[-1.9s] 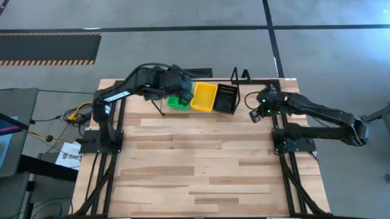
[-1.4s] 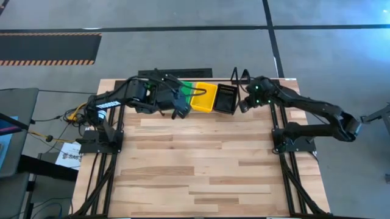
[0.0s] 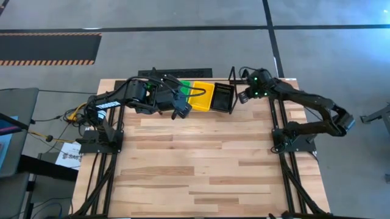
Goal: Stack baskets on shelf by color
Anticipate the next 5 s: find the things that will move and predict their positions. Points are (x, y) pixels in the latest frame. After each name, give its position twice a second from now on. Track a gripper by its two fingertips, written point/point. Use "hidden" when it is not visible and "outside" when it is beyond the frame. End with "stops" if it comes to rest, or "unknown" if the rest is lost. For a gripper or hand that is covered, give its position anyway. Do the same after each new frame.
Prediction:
robot's left gripper: (179, 93)/(179, 93) (179, 95)/(179, 95) (174, 100)/(174, 100) (170, 101)/(170, 101) (170, 103)/(170, 103) (167, 107)/(167, 107) (151, 105)/(151, 105) (150, 103)/(150, 103) (174, 81)/(174, 81) (177, 91)/(177, 91) (165, 94)/(165, 94)
robot's right gripper: (241, 92)/(241, 92) (258, 84)/(258, 84) (265, 84)/(265, 84) (238, 86)/(238, 86) (220, 87)/(220, 87) (195, 86)/(195, 86) (173, 103)/(173, 103) (187, 102)/(187, 102) (216, 86)/(216, 86) (243, 80)/(243, 80) (241, 82)/(241, 82)

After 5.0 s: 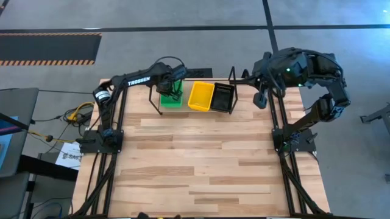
robot's left gripper: (165, 94)/(165, 94) (177, 90)/(177, 90) (196, 87)/(196, 87) (199, 92)/(199, 92) (189, 90)/(189, 90) (198, 87)/(198, 87) (192, 99)/(192, 99) (188, 103)/(188, 103) (193, 100)/(193, 100) (199, 101)/(199, 101) (212, 92)/(212, 92)
robot's right gripper: (241, 82)/(241, 82) (240, 81)/(240, 81) (241, 78)/(241, 78) (242, 81)/(242, 81) (244, 83)/(244, 83) (244, 83)/(244, 82) (244, 82)/(244, 82) (244, 82)/(244, 82) (244, 82)/(244, 82) (266, 95)/(266, 95) (249, 104)/(249, 104)

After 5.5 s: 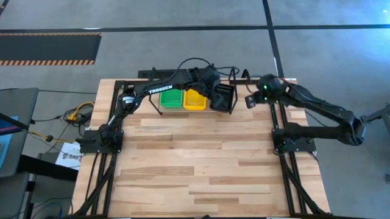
robot's left gripper: (216, 95)/(216, 95) (216, 96)/(216, 96) (215, 95)/(215, 95) (215, 95)/(215, 95) (213, 93)/(213, 93) (210, 87)/(210, 87) (215, 88)/(215, 88) (214, 86)/(214, 86) (213, 87)/(213, 87) (213, 88)/(213, 88) (203, 84)/(203, 84)
robot's right gripper: (250, 96)/(250, 96) (241, 93)/(241, 93) (232, 90)/(232, 90) (232, 84)/(232, 84) (240, 80)/(240, 80) (253, 78)/(253, 78) (254, 82)/(254, 82) (254, 82)/(254, 82) (253, 83)/(253, 83) (247, 94)/(247, 94) (235, 92)/(235, 92)

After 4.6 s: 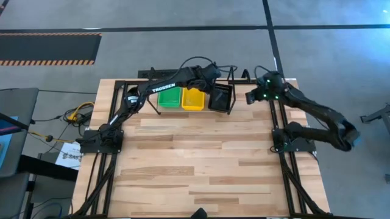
robot's left gripper: (212, 87)/(212, 87) (203, 84)/(203, 84) (203, 84)/(203, 84) (203, 84)/(203, 84) (202, 89)/(202, 89) (211, 111)/(211, 111) (215, 117)/(215, 117) (212, 110)/(212, 110) (215, 110)/(215, 110) (212, 110)/(212, 110) (210, 109)/(210, 109)
robot's right gripper: (245, 93)/(245, 93) (234, 89)/(234, 89) (232, 92)/(232, 92) (226, 89)/(226, 89) (233, 88)/(233, 88) (240, 84)/(240, 84) (243, 83)/(243, 83) (250, 80)/(250, 80) (253, 82)/(253, 82) stops

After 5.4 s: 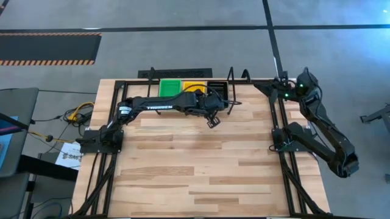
robot's left gripper: (210, 109)/(210, 109) (180, 103)/(180, 103) (154, 117)/(154, 117) (151, 127)/(151, 127) (152, 135)/(152, 135) (152, 138)/(152, 138) (153, 137)/(153, 137) (153, 137)/(153, 137) (154, 131)/(154, 131) (155, 122)/(156, 124) (156, 122)/(156, 123)
robot's right gripper: (253, 84)/(253, 84) (266, 93)/(266, 92) (282, 99)/(282, 99) (277, 100)/(277, 100) (280, 97)/(280, 96) (279, 98)/(279, 97) (269, 87)/(269, 86) (245, 106)/(245, 106) (237, 118)/(237, 118) (237, 118)/(237, 117) (235, 121)/(235, 120)

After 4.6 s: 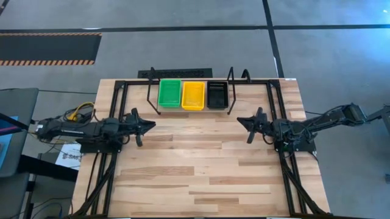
robot's right gripper: (236, 119)/(237, 118) (234, 120)/(234, 120) (236, 124)/(236, 123) (238, 129)/(238, 128) (246, 130)/(246, 130) (245, 132)/(245, 131) stops

